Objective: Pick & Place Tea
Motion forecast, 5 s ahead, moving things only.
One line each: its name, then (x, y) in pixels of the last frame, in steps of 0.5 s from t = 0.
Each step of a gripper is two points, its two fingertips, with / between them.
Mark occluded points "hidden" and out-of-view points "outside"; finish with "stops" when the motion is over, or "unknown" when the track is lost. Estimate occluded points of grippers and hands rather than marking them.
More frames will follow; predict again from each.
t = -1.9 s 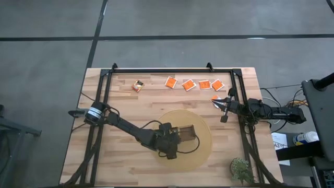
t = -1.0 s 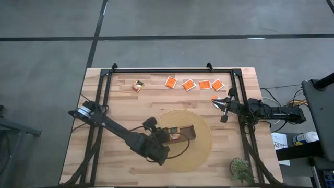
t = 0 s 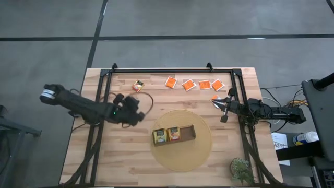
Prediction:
gold and brown tea packet: (138, 86) (138, 86) (138, 86) (138, 86) (138, 86) hidden hidden (141, 86) (144, 85) (151, 86) (155, 91)
robot's left gripper: (140, 102)/(140, 102) (131, 90)/(131, 90) (129, 89)/(132, 90) (127, 87)/(132, 87) (128, 87)/(132, 87) (128, 84)/(132, 85) (132, 86)/(136, 87) (138, 87)/(139, 87) (140, 86)/(140, 86) (146, 85)/(146, 85) (152, 91)/(152, 91)

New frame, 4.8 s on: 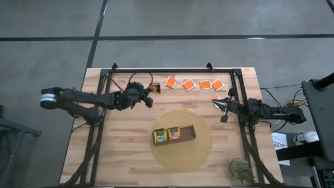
gold and brown tea packet: (154, 88) (156, 96) (157, 103) (164, 110) (164, 110) (163, 106) (165, 103) (166, 100) (165, 100) (165, 99) (169, 99)
robot's left gripper: (151, 88)/(151, 88) (152, 96)/(152, 96) (152, 103)/(152, 103) (161, 109)/(161, 109) (161, 112)/(161, 112) (158, 107)/(158, 107) (160, 103)/(160, 103) (162, 100)/(162, 100) (160, 100)/(160, 100) (160, 100)/(160, 100) (162, 102)/(162, 102)
robot's right gripper: (212, 101)/(212, 100) (212, 101)/(212, 100) (212, 101)/(212, 100) (212, 101)/(212, 100) (221, 94)/(221, 93) (217, 98)/(217, 98) (206, 99)/(207, 92) (183, 104)/(185, 93) (170, 105)/(173, 95) (164, 102)/(165, 98) (168, 100)/(168, 100)

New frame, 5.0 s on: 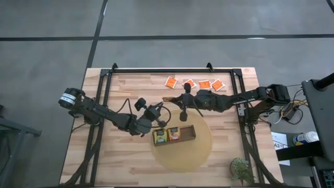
gold and brown tea packet: (169, 99) (175, 107) (180, 122) (178, 127) (177, 131) (175, 135) stops
robot's left gripper: (162, 102)/(162, 102) (158, 99)/(162, 103) (150, 98)/(155, 102) stops
robot's right gripper: (169, 100)/(169, 100) (176, 107)/(176, 107) (181, 124)/(181, 124) (180, 131)/(179, 131) (178, 137)/(178, 137) (177, 137)/(177, 137) (176, 137)/(176, 137) (176, 138)/(176, 138) (177, 139)/(175, 137) (178, 137)/(176, 134) (172, 129)/(171, 127)

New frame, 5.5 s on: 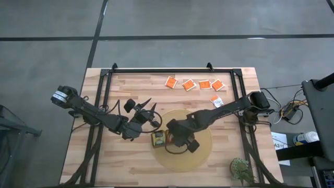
robot's left gripper: (150, 98)/(155, 102) (150, 98)/(155, 102) (150, 98)/(155, 102) (149, 98)/(154, 101) (148, 97)/(153, 101) (165, 120)/(165, 126) (156, 102)/(158, 107) (138, 95)/(139, 99) (127, 93)/(129, 97) stops
robot's right gripper: (176, 143)/(175, 142) (172, 142)/(172, 142) (170, 141)/(170, 141) (171, 142)/(171, 142) (175, 143)/(175, 143) (184, 140)/(184, 140) (189, 128)/(189, 128) (188, 120)/(188, 120) (189, 118)/(189, 118) (189, 109)/(189, 108) (191, 99)/(191, 99)

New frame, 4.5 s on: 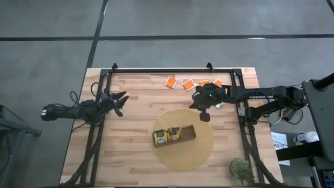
robot's left gripper: (126, 93)/(128, 97) (126, 93)/(128, 96) (128, 97)/(130, 101) (131, 105)/(131, 110) stops
robot's right gripper: (189, 108)/(189, 108) (192, 99)/(192, 99) (192, 98)/(192, 98) (197, 97)/(197, 97) (208, 94)/(208, 94) (213, 95)/(213, 95) (216, 90)/(216, 90) (216, 91)/(216, 91) (211, 100)/(211, 98) (210, 100)/(213, 94) (227, 105)/(226, 99)

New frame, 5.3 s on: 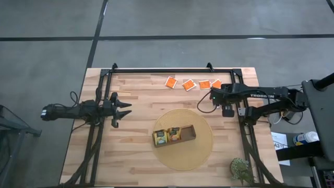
robot's right gripper: (224, 105)/(224, 99) (221, 107)/(221, 102) (220, 107)/(219, 102) (216, 106)/(216, 106) (209, 110)/(209, 110) (209, 117)/(209, 116) (212, 111)/(213, 105) (213, 111)/(213, 104) (213, 110)/(214, 110) (205, 110)/(205, 110) (201, 118)/(201, 118)

